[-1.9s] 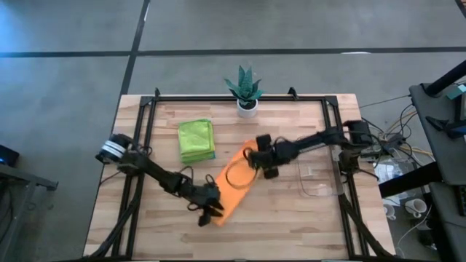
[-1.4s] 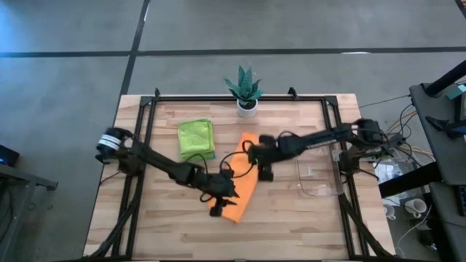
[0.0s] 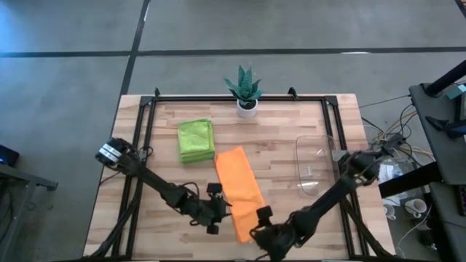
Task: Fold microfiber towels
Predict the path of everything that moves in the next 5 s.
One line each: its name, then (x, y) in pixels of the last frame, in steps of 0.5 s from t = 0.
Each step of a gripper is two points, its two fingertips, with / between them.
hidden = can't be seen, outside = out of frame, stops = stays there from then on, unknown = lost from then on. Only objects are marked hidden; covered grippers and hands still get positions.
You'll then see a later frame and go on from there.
orange microfiber towel: (241, 194) (242, 194) (242, 194) (241, 192) (243, 187) (242, 185) stops
robot's left gripper: (232, 206)/(232, 212) (225, 200)/(224, 207) (224, 198)/(223, 205) (220, 191)/(220, 198) (216, 187)/(216, 194) (215, 186)/(215, 193) (215, 186)/(215, 193) (221, 174)/(222, 180) (227, 161)/(231, 170) (227, 152)/(230, 161) (229, 157)/(234, 168)
robot's right gripper: (258, 241)/(255, 230) (257, 240)/(255, 232) (266, 240)/(265, 239) (250, 202)/(250, 201) (236, 173)/(236, 173) (234, 169)/(234, 169) (233, 167)/(232, 162) (257, 177)/(254, 169) (278, 181)/(277, 172) (281, 181)/(281, 172) (284, 183)/(284, 174)

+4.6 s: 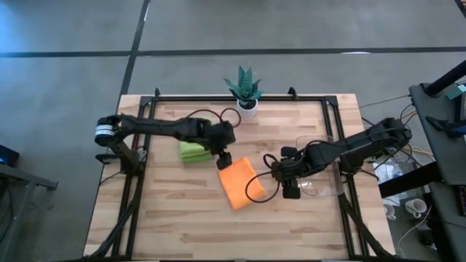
orange microfiber towel: (242, 183) (242, 184) (242, 184) (225, 182) (199, 177) (197, 155) (196, 143) (195, 139) stops
robot's left gripper: (226, 149)/(230, 159) (230, 158)/(235, 169) (229, 169)/(232, 175) (218, 183)/(218, 183) (196, 167)/(196, 167) (194, 154)/(194, 154) (191, 137)/(191, 137) (193, 126)/(193, 126) (194, 122)/(194, 122) (194, 119)/(195, 124) (193, 125)/(195, 134)
robot's right gripper: (281, 181)/(280, 173) (285, 183)/(285, 174) (284, 182)/(284, 174) (285, 181)/(284, 173) (284, 181)/(284, 173) (283, 181)/(283, 172) (283, 181)/(283, 172) (282, 181)/(282, 172) (271, 180)/(271, 171) (259, 180)/(259, 171) (243, 174)/(243, 165)

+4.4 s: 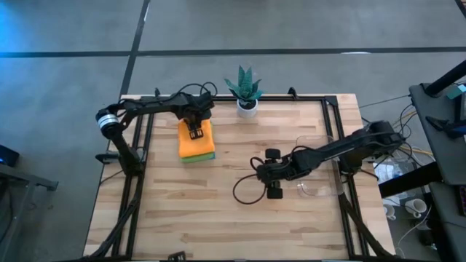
robot's left gripper: (193, 121)/(194, 125) (191, 116)/(194, 125) (198, 144)/(199, 154) (196, 138)/(197, 148) (190, 128)/(193, 138) (192, 143)/(195, 153) (195, 143)/(197, 152) (193, 138)/(193, 139) (196, 145)/(197, 148) (196, 152)/(197, 161) (191, 139)/(194, 148)
robot's right gripper: (263, 180)/(263, 171) (245, 175)/(245, 167) (241, 171)/(241, 162) (241, 169)/(242, 160) (242, 169)/(242, 160) (239, 172)/(239, 164) (232, 172)/(232, 164) (233, 172)/(233, 164) (234, 173)/(234, 165) (221, 168)/(222, 160) (197, 154)/(198, 150)

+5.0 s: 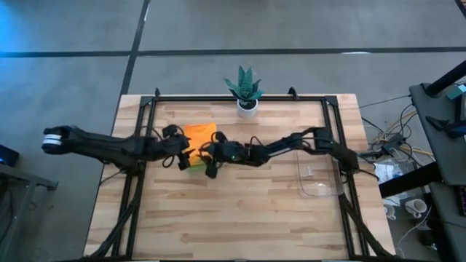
robot's left gripper: (191, 139)/(194, 148) (184, 140)/(188, 148) (189, 126)/(193, 134) (190, 120)/(195, 127) (186, 110)/(192, 117) (186, 123)/(192, 128) (182, 127)/(188, 131) (195, 128)/(198, 136) (187, 127)/(192, 135) (182, 126)/(189, 131) (183, 110)/(191, 115)
robot's right gripper: (197, 154)/(198, 150) (196, 161)/(197, 158) (202, 156)/(203, 153) (202, 144)/(204, 141) (205, 129)/(206, 128) (198, 136)/(199, 134) (199, 152)/(200, 151) (205, 151)/(206, 149) (234, 144)/(234, 142) (238, 146)/(238, 144) (237, 148)/(237, 146)

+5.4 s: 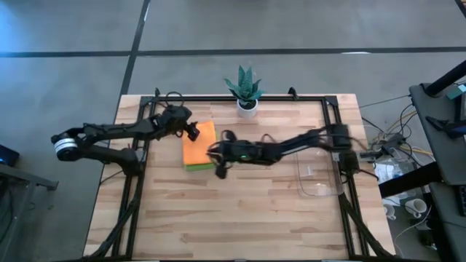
orange microfiber towel: (200, 143) (201, 143) (216, 171) (247, 188) stops
stack of folded green towels: (201, 148) (202, 148) (218, 175) (248, 191) stops
clear plastic container: (319, 165) (319, 165) (319, 165) (319, 165) (319, 165) (319, 165) (319, 165) (317, 165) (316, 165) (288, 151) (249, 138)
robot's left gripper: (191, 116)/(197, 122) (177, 106)/(184, 112) (174, 108)/(181, 115) (189, 127)/(193, 134) (202, 144)/(205, 151) (213, 168)/(216, 175) (217, 170)/(220, 179) (205, 170)/(210, 180) (205, 170)/(208, 181) (202, 170)/(205, 182) (199, 166)/(201, 177)
robot's right gripper: (208, 153)/(209, 151) (192, 142)/(193, 141) (212, 180)/(211, 178) (241, 196)/(240, 194) (265, 200)/(263, 198) (277, 208)/(270, 201) (284, 189)/(283, 178) (299, 162)/(308, 157) (293, 168)/(300, 166) (280, 163)/(280, 163) (243, 151)/(243, 151)

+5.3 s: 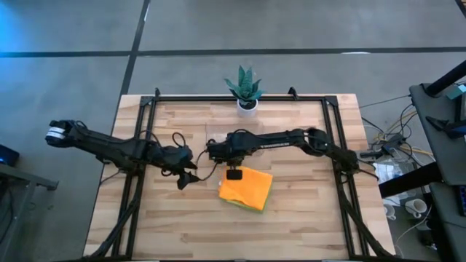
robot's left gripper: (197, 168)/(200, 178) (197, 183)/(200, 194) (215, 193)/(220, 201) (222, 185)/(228, 191) (221, 188)/(226, 194) (221, 188)/(227, 192) (218, 185)/(225, 189) (225, 187)/(232, 189) (225, 188)/(232, 190) (226, 188)/(232, 190) (231, 185)/(232, 185)
robot's right gripper: (233, 159)/(233, 159) (248, 169)/(251, 161) (269, 204)/(278, 200) (266, 209)/(276, 208) (265, 206)/(274, 207) (262, 196)/(270, 199) (264, 196)/(273, 198) (261, 191)/(270, 194) (263, 190)/(272, 193) (254, 193)/(263, 196) (258, 194)/(260, 195)

